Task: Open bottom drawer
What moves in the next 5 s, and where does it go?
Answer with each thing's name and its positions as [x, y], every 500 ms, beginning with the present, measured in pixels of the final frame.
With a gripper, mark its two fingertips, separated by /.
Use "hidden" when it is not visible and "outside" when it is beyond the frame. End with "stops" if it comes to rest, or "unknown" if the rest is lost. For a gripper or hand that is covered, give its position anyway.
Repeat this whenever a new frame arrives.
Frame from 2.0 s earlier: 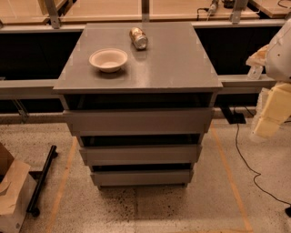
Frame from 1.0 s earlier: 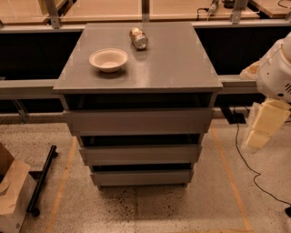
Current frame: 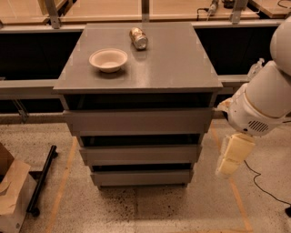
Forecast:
white robot gripper with yellow fingers: [222, 174]/[219, 107] [199, 175]/[198, 114] [176, 176]/[178, 122] [177, 178]/[178, 125] [178, 184]/[181, 135] [175, 190]/[180, 145] [172, 195]/[179, 154] [172, 198]/[178, 158] [171, 200]/[178, 162] [170, 202]/[176, 166] [169, 203]/[175, 168]

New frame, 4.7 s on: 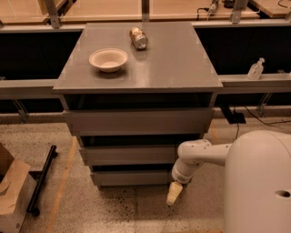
white robot gripper with yellow fingers: [170, 203]/[176, 167] [168, 203]/[175, 168] [167, 202]/[174, 169] [166, 201]/[173, 169] [164, 199]/[172, 169] [165, 196]/[173, 167] [164, 194]/[173, 165] [163, 193]/[172, 165] [163, 193]/[172, 166] [163, 194]/[172, 167] [167, 201]/[178, 173]

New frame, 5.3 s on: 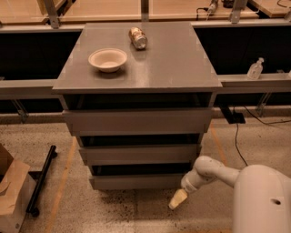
gray drawer: [141, 179] [141, 179] [141, 179] [141, 179] [141, 179] [141, 179] [141, 179] [142, 182] [142, 189] [143, 196] [143, 198]
white robot gripper with yellow fingers: [171, 207]/[184, 177] [169, 217]/[180, 187] [168, 218]/[178, 187] [169, 209]/[179, 178] [170, 202]/[179, 172] [170, 195]/[179, 167] [170, 192]/[178, 166] [169, 193]/[176, 173] [171, 199]/[175, 183] [170, 209]/[175, 186] [167, 217]/[173, 185]

